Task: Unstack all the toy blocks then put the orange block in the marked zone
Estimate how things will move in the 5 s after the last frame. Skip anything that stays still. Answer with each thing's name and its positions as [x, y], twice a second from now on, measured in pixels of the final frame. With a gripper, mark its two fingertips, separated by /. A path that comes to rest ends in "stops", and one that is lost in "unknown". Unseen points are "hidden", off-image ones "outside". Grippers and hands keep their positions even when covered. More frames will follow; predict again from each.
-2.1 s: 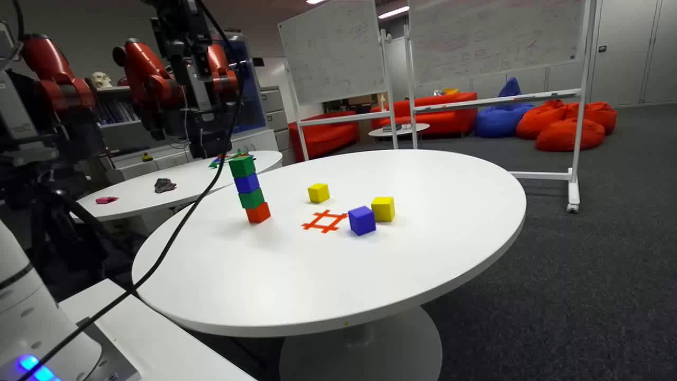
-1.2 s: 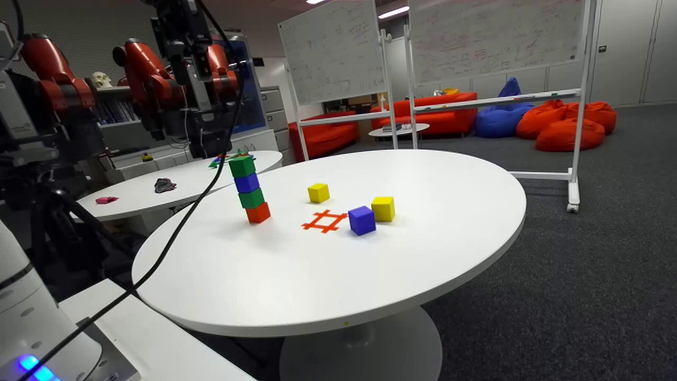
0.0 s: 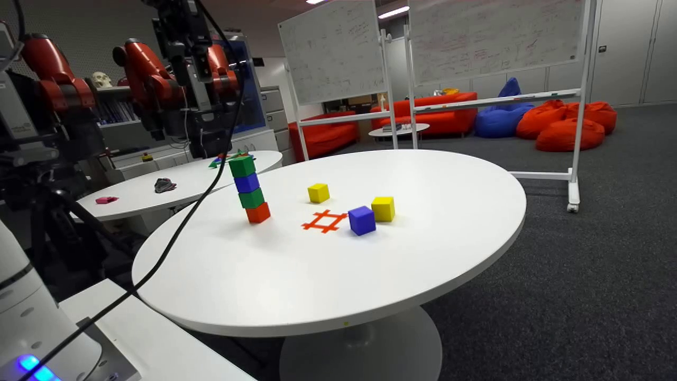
gripper: [210, 83]/[189, 87] [208, 90]/[194, 92] [202, 96]/[202, 97] [203, 105]/[203, 105] [204, 115]/[204, 115] [203, 119]/[203, 119] [212, 115]/[212, 115] [215, 104]/[214, 105] [231, 90]/[220, 92] [231, 79]/[223, 82] [229, 89]/[215, 95]

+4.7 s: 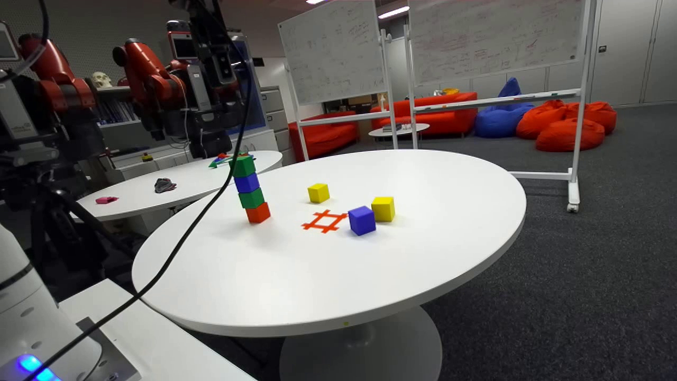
gripper: [232, 83]/[221, 88] [224, 95]/[207, 103] [213, 112]/[193, 121] [210, 114]/[189, 124] [210, 115]/[189, 124] [211, 119]/[189, 129] [217, 131]/[193, 143] [226, 129]/[201, 145] [227, 128]/[202, 144] [233, 129]/[205, 142] [226, 133]/[195, 143]

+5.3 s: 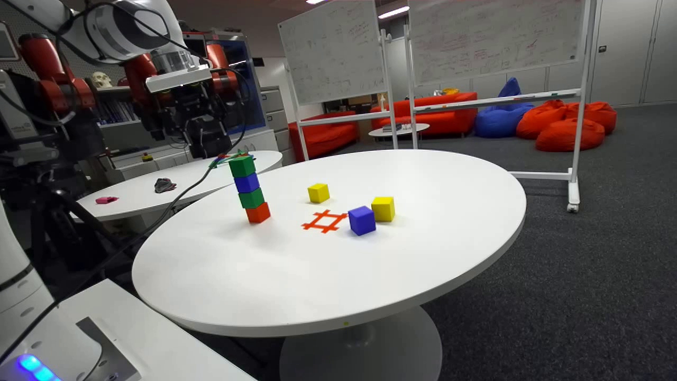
gripper: [226, 134]/[194, 143] [226, 133]/[194, 142] [221, 131]/[193, 134] [223, 129]/[194, 131] [224, 126]/[198, 124] [227, 120]/[203, 117] [228, 122]/[205, 120] [228, 128]/[208, 126] stops

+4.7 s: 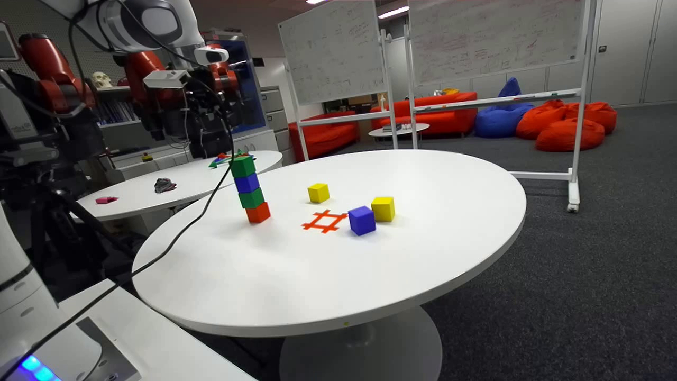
gripper: [231, 130]/[211, 127] [232, 130]/[212, 128] [229, 131]/[211, 127] [230, 132]/[212, 128] [239, 136]/[224, 132] [241, 138]/[226, 135] [243, 139]/[229, 135] [248, 134]/[235, 130] [249, 133]/[235, 129] [250, 137]/[237, 133] [255, 141]/[242, 137]

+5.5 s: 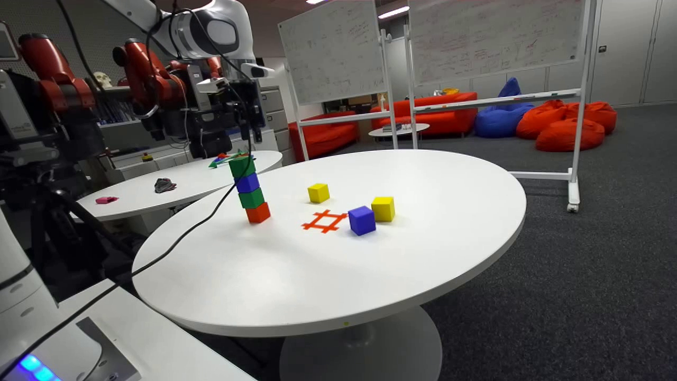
gripper: [260, 143]/[247, 140] [263, 145]/[250, 141] [263, 147]/[250, 143] [259, 152]/[245, 154] [259, 153]/[244, 154] [257, 153]/[242, 155] [257, 154]/[241, 158] [258, 154]/[242, 158] [257, 153]/[241, 157] [244, 136]/[228, 142] [243, 138]/[227, 144]

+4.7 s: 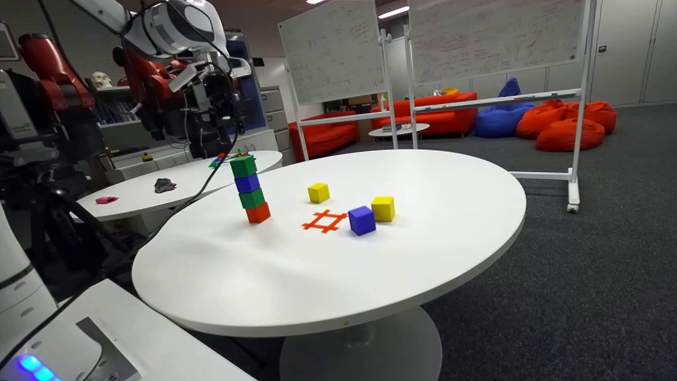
gripper: [243, 136]/[227, 142] [242, 138]/[225, 145] [244, 141]/[224, 149] [245, 141]/[225, 149] [251, 140]/[229, 148] [254, 140]/[232, 148] [254, 141]/[232, 149] [256, 146]/[234, 153] [258, 147]/[236, 155] [255, 150]/[233, 157] [254, 153]/[232, 160]

